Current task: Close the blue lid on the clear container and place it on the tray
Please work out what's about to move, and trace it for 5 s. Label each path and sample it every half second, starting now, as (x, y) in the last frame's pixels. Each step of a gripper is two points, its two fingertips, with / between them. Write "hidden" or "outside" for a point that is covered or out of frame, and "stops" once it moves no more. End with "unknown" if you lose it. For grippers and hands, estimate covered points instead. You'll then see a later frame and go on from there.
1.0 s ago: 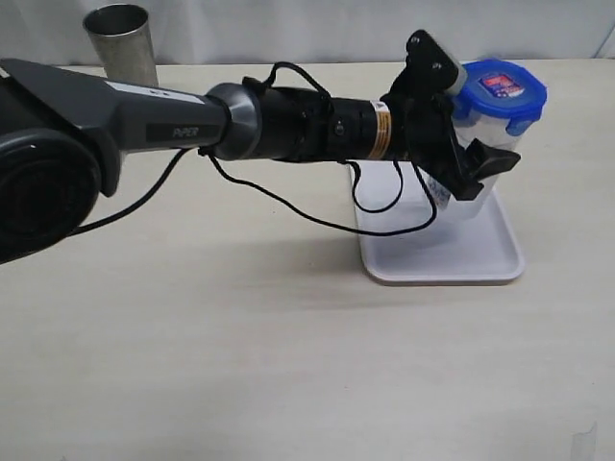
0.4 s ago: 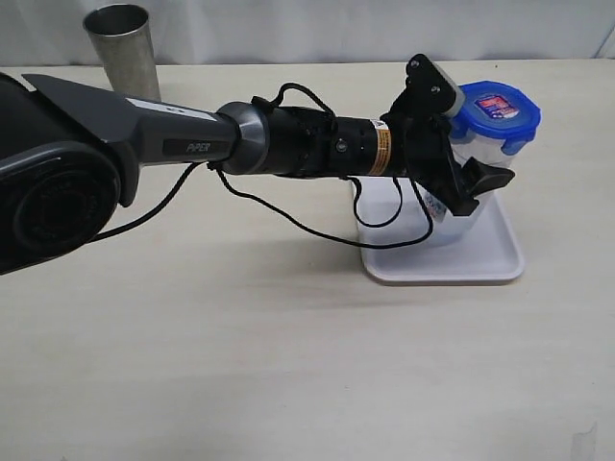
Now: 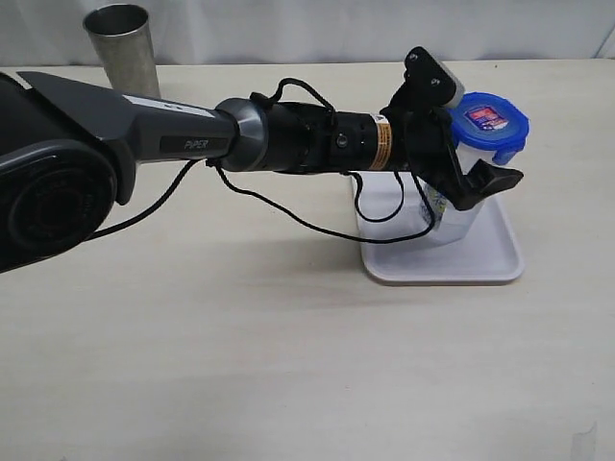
robot's left gripper: (473, 122)/(519, 178) (466, 130)/(511, 187) (441, 152)/(477, 208) (415, 140)/(451, 189) (324, 113)/(328, 116) (159, 36)/(159, 36) outside outside outside outside outside

